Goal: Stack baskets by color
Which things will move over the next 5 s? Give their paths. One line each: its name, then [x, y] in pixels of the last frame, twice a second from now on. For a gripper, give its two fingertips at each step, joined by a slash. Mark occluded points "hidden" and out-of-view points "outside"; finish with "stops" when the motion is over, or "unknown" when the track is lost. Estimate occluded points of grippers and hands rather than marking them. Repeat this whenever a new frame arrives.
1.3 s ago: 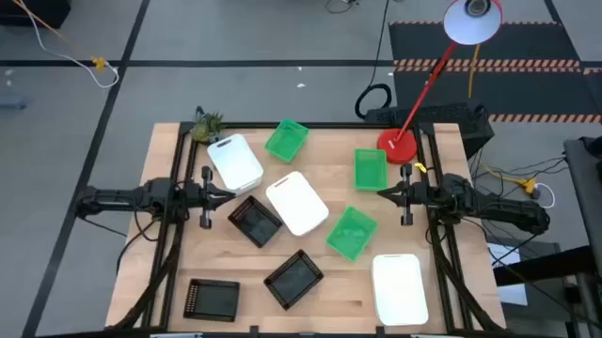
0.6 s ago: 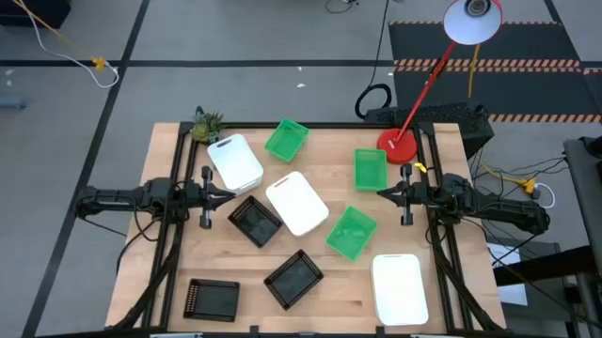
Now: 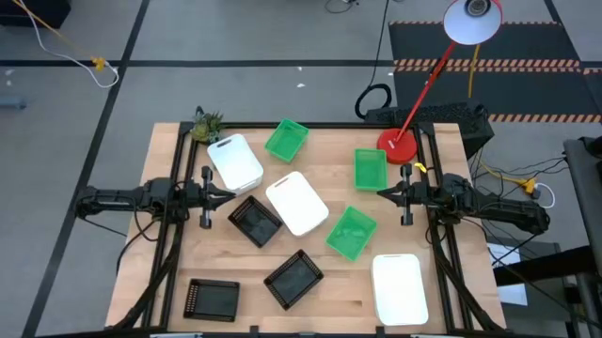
robot's right gripper: [377, 194]/[377, 194] [377, 194]/[377, 194] [377, 194]/[377, 194] [377, 194]/[377, 194] [377, 194]/[377, 194] [377, 194]/[377, 194] [377, 194]/[377, 194] [378, 192]/[378, 192] [378, 188]/[378, 188] [374, 174]/[374, 174] [360, 170]/[360, 170]

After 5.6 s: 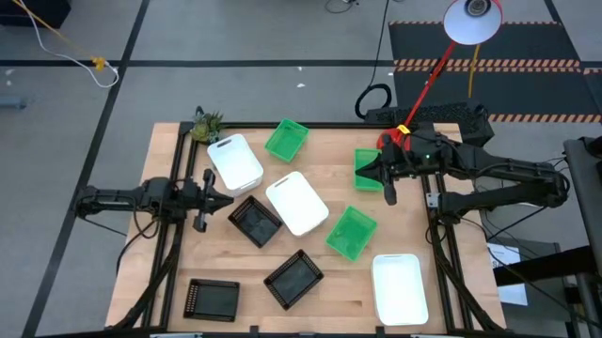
white plastic basket: [297, 204] [297, 204] [297, 204] [297, 204] [297, 204] [297, 204] [297, 204] [298, 204] [298, 204] [314, 206] [330, 208]
robot's left gripper: [234, 200]/[234, 202] [233, 196]/[233, 196] [256, 193]/[256, 193] [267, 204]/[266, 204] stops
robot's right gripper: [355, 173]/[355, 173] [351, 181]/[351, 181] [349, 189]/[349, 189] [326, 181]/[326, 181] [295, 168]/[295, 168] [288, 173]/[287, 170] [289, 180]/[287, 171] [292, 175]/[290, 169] [292, 174]/[292, 172] [297, 171]/[297, 171] [316, 158]/[316, 158]

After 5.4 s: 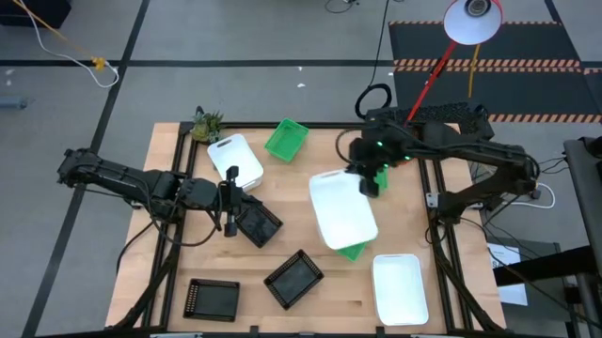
white plastic basket: [343, 209] [369, 233] [391, 264] [400, 277] [405, 284] [402, 283] [400, 284] [398, 285] stops
robot's left gripper: [263, 203]/[263, 203] [264, 203]/[264, 203] [264, 203]/[264, 203] [264, 203]/[264, 203] [264, 202]/[264, 203] [264, 202]/[264, 202] [264, 202]/[264, 202] [264, 202]/[264, 203] [264, 202]/[264, 203] [269, 202]/[269, 204] [282, 207]/[282, 209]
robot's right gripper: [346, 172]/[346, 172] [375, 196]/[375, 196] [395, 223]/[395, 222] [408, 243]/[408, 242] [411, 245]/[411, 245] [408, 245]/[408, 245] [406, 247]/[406, 247] [409, 251]/[409, 251] [409, 255]/[410, 252] [410, 261]/[413, 252] [399, 254]/[402, 243]

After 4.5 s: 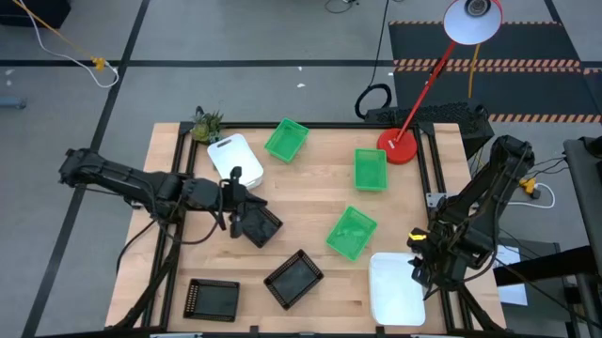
robot's left gripper: [269, 202]/[269, 204] [282, 207]/[282, 209] [285, 202]/[285, 203] [286, 189]/[286, 191] [255, 172]/[261, 180] [262, 194]/[267, 204] [256, 229]/[257, 240] [254, 238]/[251, 248] [246, 233]/[243, 241] [243, 235]/[243, 236] [248, 236]/[247, 236]
robot's right gripper: [410, 261]/[413, 252] [399, 254]/[402, 243] [384, 227]/[388, 216] [378, 207]/[384, 197] [367, 206]/[370, 197] [362, 207]/[365, 198] [357, 213]/[359, 203] stops

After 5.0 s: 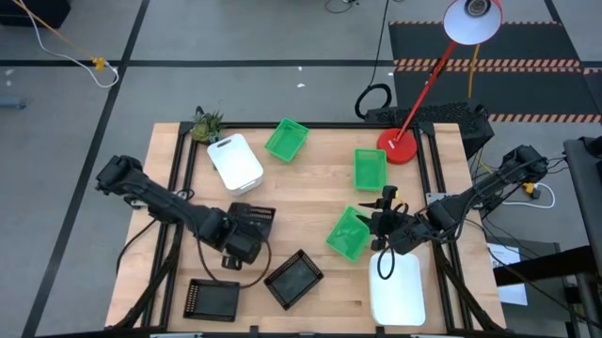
black plastic basket: [250, 223] [239, 252] [228, 280] [217, 300] [213, 299] [207, 298] [210, 299] stops
robot's left gripper: [248, 236]/[247, 236] [237, 261]/[237, 261] [227, 297]/[227, 297] [216, 318]/[216, 319] [213, 314]/[213, 315] [209, 316]/[209, 317] [212, 314]/[212, 318] [215, 315]/[215, 322] [250, 278]/[251, 285] [257, 227]/[259, 233] [268, 203]/[270, 209]
robot's right gripper: [357, 213]/[359, 203] [356, 213]/[359, 203] [349, 224]/[350, 214] [345, 225]/[346, 214] [345, 225]/[346, 214] [345, 225]/[346, 214] [345, 225]/[346, 214] [346, 226]/[347, 215] [345, 226]/[346, 215] [338, 234]/[338, 224] [335, 235]/[334, 225]

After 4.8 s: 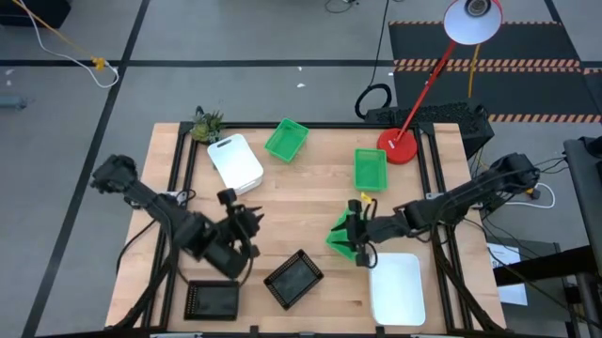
green plastic basket: [351, 233] [351, 233] [351, 233] [351, 232] [346, 228] [349, 223] [353, 218] [362, 192] [372, 167] [379, 155] [380, 154]
robot's left gripper: [262, 206]/[264, 213] [278, 206]/[279, 213] [280, 198]/[281, 204] stops
robot's right gripper: [332, 240]/[331, 230] [344, 228]/[344, 218] [338, 250]/[339, 242] [340, 255]/[342, 244] [342, 249]/[342, 248] [343, 246]/[343, 246] [354, 233]/[354, 232] [364, 211]/[364, 211] [372, 188]/[372, 188] [382, 174]/[382, 174] [380, 173]/[380, 173]

